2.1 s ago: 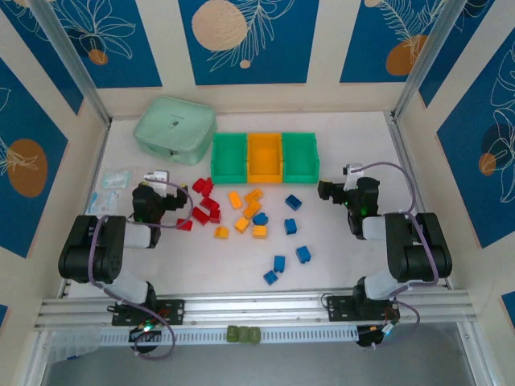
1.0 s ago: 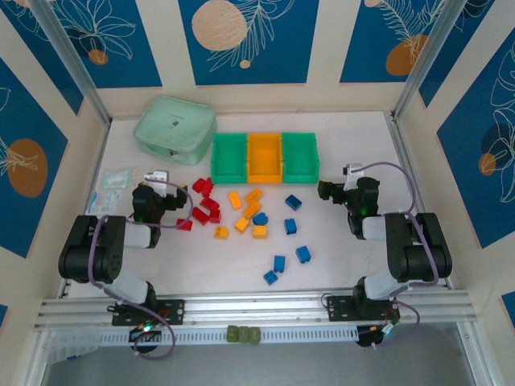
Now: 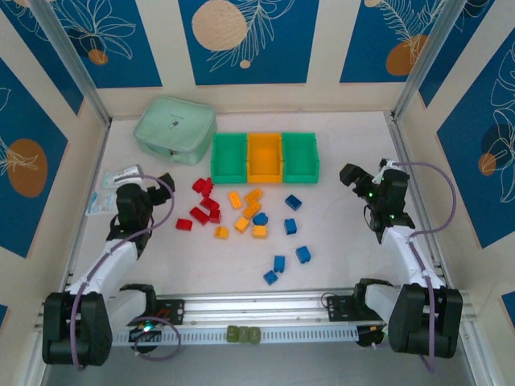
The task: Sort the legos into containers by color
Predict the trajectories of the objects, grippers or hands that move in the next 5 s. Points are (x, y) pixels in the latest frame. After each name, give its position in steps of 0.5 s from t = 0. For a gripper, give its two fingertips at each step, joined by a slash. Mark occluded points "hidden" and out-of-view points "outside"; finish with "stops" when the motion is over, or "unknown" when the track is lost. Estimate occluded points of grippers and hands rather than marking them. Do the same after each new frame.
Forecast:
small red lego brick: (215, 216) (215, 216) (215, 216) (215, 216) (215, 216) (215, 216) hidden hidden (224, 170) stops
robot's left gripper: (138, 185)/(164, 175) (160, 194)/(185, 186) (192, 213)/(218, 213) (204, 212)/(225, 216) (210, 214)/(224, 217) (211, 214)/(219, 216) (216, 178)/(224, 179) (224, 159)/(233, 160) (222, 157)/(236, 159) (202, 188)/(218, 190) (198, 205)/(213, 205)
robot's right gripper: (348, 169)/(369, 182) (313, 186)/(336, 195) (284, 204)/(308, 206) (274, 213)/(298, 212) (273, 212)/(298, 211) (274, 212)/(298, 211) (282, 198)/(306, 200) (282, 191)/(306, 194) (283, 194)/(307, 197) (274, 202)/(298, 202) (267, 208)/(290, 208)

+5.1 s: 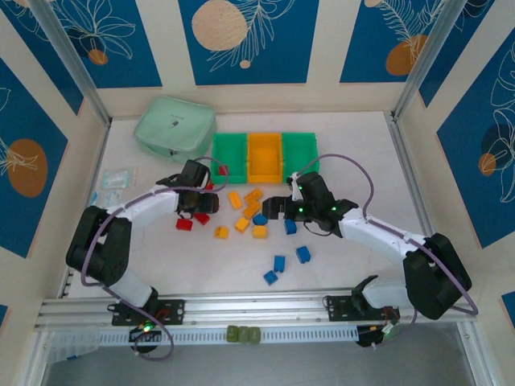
red lego brick: (207, 187) hidden hidden hidden hidden hidden hidden hidden (237, 168) stops
robot's left gripper: (198, 206)/(213, 206) (196, 196)/(210, 195) (203, 190)/(214, 189) (204, 193)/(213, 193) (203, 192)/(209, 192) (196, 190)/(202, 190) (221, 167)/(226, 166) (232, 162)/(240, 161) (225, 164)/(235, 164) (192, 185)/(205, 182) (187, 194)/(203, 191)
robot's right gripper: (266, 208)/(289, 209) (264, 207)/(288, 207) (265, 207)/(288, 207) (265, 204)/(289, 205) (266, 205)/(289, 206) (270, 198)/(294, 200) (275, 191)/(298, 194) (275, 190)/(298, 194) (275, 194)/(298, 196) (258, 205)/(281, 204) (248, 207)/(272, 205)

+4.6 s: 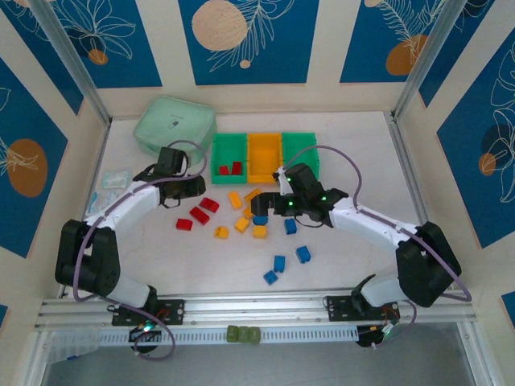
red lego brick: hidden (198, 185) (198, 185) (197, 185) (194, 188) (192, 185) (211, 167) (225, 154) (229, 154) stops
robot's left gripper: (188, 189)/(201, 187) (188, 191)/(205, 187) (189, 184)/(206, 182) (191, 185)/(205, 183) (190, 185)/(199, 184) (187, 186)/(195, 185) (209, 162)/(217, 161) (222, 149)/(231, 149) (223, 148)/(235, 148) (208, 175)/(223, 176) (194, 215)/(213, 214)
robot's right gripper: (254, 207)/(277, 205) (248, 206)/(271, 204) (246, 203)/(270, 201) (247, 203)/(270, 202) (247, 202)/(271, 201) (253, 196)/(277, 195) (273, 189)/(296, 192) (272, 189)/(294, 192) (272, 188)/(294, 191) (261, 203)/(284, 202) (254, 218)/(277, 217)

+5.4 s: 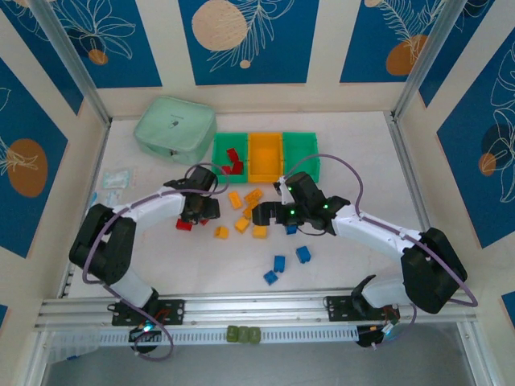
red lego brick: (200, 215) (200, 215) hidden hidden hidden hidden (236, 151) (236, 151) (236, 151) (236, 151) hidden
red lego brick: hidden (210, 204) (211, 203) (211, 203) (211, 203) (211, 203) (211, 203) (211, 203) (211, 203) (210, 204) (216, 193)
robot's left gripper: (194, 216)/(213, 213) (195, 216)/(210, 214) (196, 216)/(202, 215) (197, 196)/(203, 196) (223, 157)/(229, 158) (222, 153)/(232, 154) (217, 159)/(231, 160) (200, 195)/(218, 193) (200, 207)/(220, 203) (204, 204)/(215, 201) (203, 200)/(211, 199)
robot's right gripper: (255, 217)/(278, 216) (256, 214)/(279, 213) (258, 212)/(280, 212) (270, 198)/(292, 201) (275, 190)/(297, 193) (275, 188)/(297, 191) (269, 194)/(291, 195) (257, 212)/(280, 210) (255, 214)/(278, 212) (258, 214)/(281, 213) (259, 210)/(282, 210)

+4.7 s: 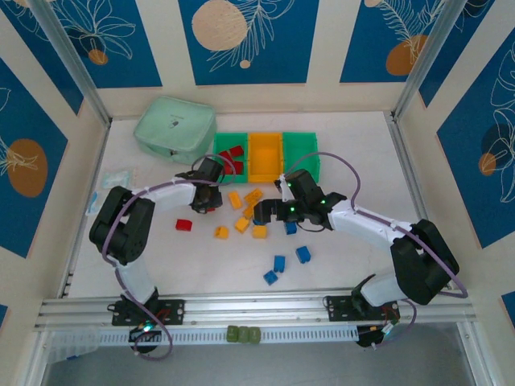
red lego brick: (210, 204) (219, 186) (229, 168) (236, 157) stops
robot's left gripper: (205, 203)/(213, 201) (205, 191)/(213, 190) (223, 155)/(231, 154) (219, 154)/(233, 154) (194, 183)/(212, 182) (173, 229)/(195, 223) (180, 231)/(199, 224) (181, 225)/(195, 221) (184, 223)/(193, 220) (185, 213)/(192, 211) (212, 169)/(220, 168)
robot's right gripper: (258, 214)/(281, 213) (262, 207)/(285, 207) (267, 194)/(289, 196) (267, 195)/(290, 197) (254, 206)/(277, 205) (246, 221)/(268, 218) (249, 218)/(272, 216) (255, 211)/(278, 210) (255, 210)/(278, 210) (261, 204)/(284, 204) (273, 196)/(295, 199)

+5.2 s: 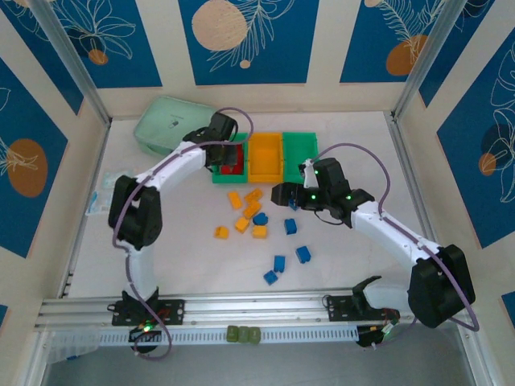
yellow lego brick: (259, 232) (259, 232) (259, 232) (259, 232) (259, 232) hidden hidden hidden hidden hidden (271, 158)
robot's left gripper: (222, 158)/(231, 158) (219, 161)/(234, 162) (206, 194)/(229, 195) (202, 215)/(227, 216) (195, 222)/(220, 222) (196, 224)/(220, 223) (201, 213)/(225, 212) (203, 193)/(227, 190) (199, 191)/(224, 188) (190, 207)/(215, 204) (184, 216)/(209, 212)
robot's right gripper: (274, 195)/(296, 198) (269, 203)/(293, 204) (259, 224)/(282, 221) (250, 230)/(274, 228) (249, 228)/(267, 228) (257, 231)/(268, 231) (259, 191)/(270, 191) (258, 163)/(271, 162) (251, 165)/(268, 164) (236, 207)/(257, 203) (235, 225)/(255, 224)

